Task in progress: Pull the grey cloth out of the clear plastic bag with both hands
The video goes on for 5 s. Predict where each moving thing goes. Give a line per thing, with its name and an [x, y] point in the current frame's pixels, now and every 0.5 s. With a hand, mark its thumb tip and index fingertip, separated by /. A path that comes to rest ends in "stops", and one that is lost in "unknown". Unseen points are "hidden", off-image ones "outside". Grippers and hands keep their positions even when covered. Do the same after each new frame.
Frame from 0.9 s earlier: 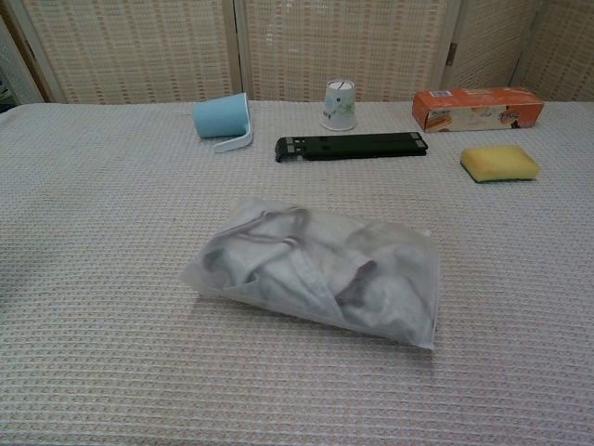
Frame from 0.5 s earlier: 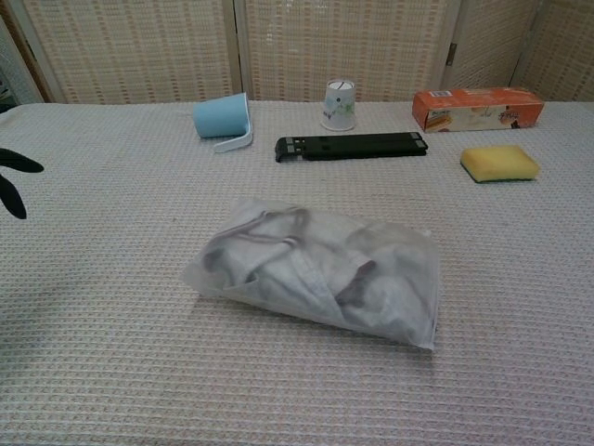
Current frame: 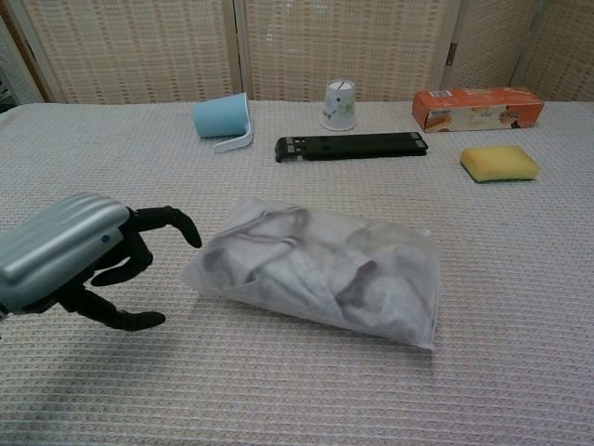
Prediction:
clear plastic bag: [320, 270] [320, 270] [322, 270] [329, 269] [334, 272] [331, 273] [330, 272] [330, 269] [325, 267] [316, 269] [311, 264]
grey cloth with maroon trim: [320, 270] [320, 270] [322, 270] [329, 269] [334, 272] [331, 273] [330, 272] [330, 269] [325, 267] [316, 269] [311, 264]
left robot hand: [164, 319]/[199, 246] [195, 303]/[220, 247] [219, 291]/[227, 261] [227, 278]/[231, 273] [232, 294]/[234, 289] [228, 292]/[229, 287] [226, 288]/[226, 283] [224, 284]/[226, 279] [222, 277]/[223, 273] [214, 269]/[216, 265] [205, 260]/[207, 256]
right robot hand: outside outside outside outside outside outside [500, 298]/[484, 274] [451, 293]/[435, 267] [430, 302]/[410, 269] [414, 315]/[394, 282] [407, 300]/[400, 285]

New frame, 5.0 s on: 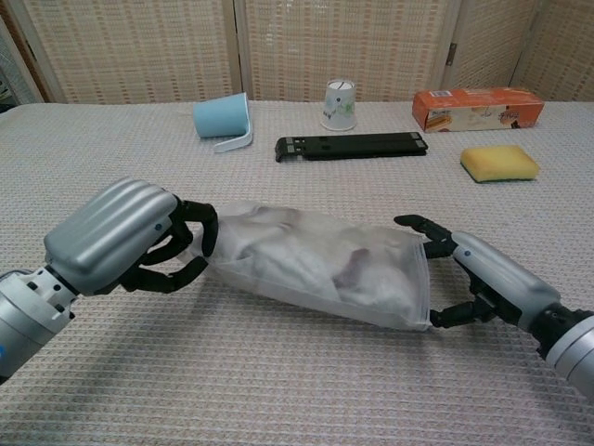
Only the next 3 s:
clear plastic bag: [311, 264] [304, 261] [263, 235] [211, 214] [170, 205] [177, 221] [179, 225]
grey cloth with maroon trim: [311, 264] [318, 263] [386, 248] [455, 246] [497, 260] [491, 265] [490, 266]
left robot hand: [205, 260]/[207, 256] [195, 246]/[196, 242] [154, 218]/[155, 214] [99, 198]/[100, 194] [60, 199]/[70, 184] [64, 253]/[87, 205] outside
right robot hand: [407, 300]/[400, 285] [440, 278]/[444, 269] [526, 224]/[531, 216] [577, 191]/[583, 184] outside outside outside

